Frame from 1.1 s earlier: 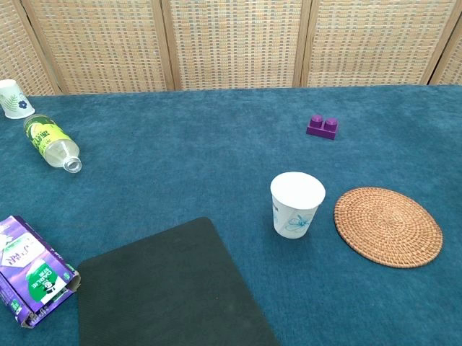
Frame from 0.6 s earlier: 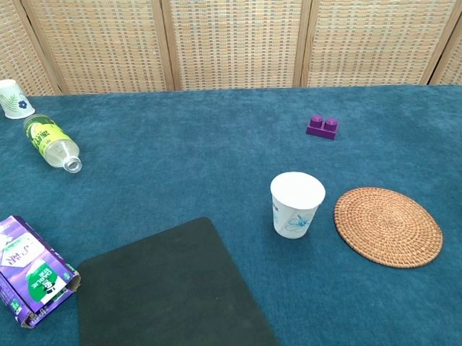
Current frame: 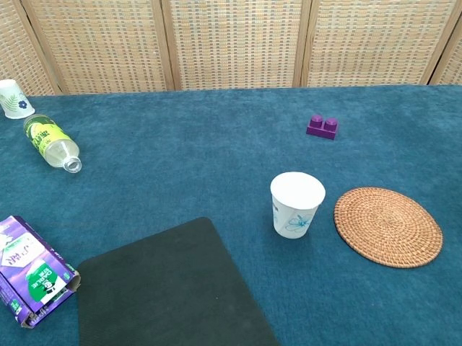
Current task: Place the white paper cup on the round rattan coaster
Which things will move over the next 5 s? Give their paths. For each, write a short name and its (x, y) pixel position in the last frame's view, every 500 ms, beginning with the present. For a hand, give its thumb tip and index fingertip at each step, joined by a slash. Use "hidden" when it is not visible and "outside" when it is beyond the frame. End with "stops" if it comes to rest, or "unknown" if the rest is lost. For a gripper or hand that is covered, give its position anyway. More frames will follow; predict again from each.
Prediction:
white paper cup with light blue flower print: (297, 204) (297, 204) (297, 204) (297, 204) (297, 204) (297, 205) (308, 202) (366, 171) (403, 187) (393, 199) (392, 198)
five-fingered robot hand: outside (457, 176)/(412, 91) (364, 210)/(316, 134) (329, 229)/(281, 160) (321, 228)/(275, 164) (322, 232)/(279, 178) (322, 225)/(291, 182) (380, 193)/(349, 154) (418, 207)/(385, 169) (409, 217)/(374, 177) (416, 210)/(367, 153)

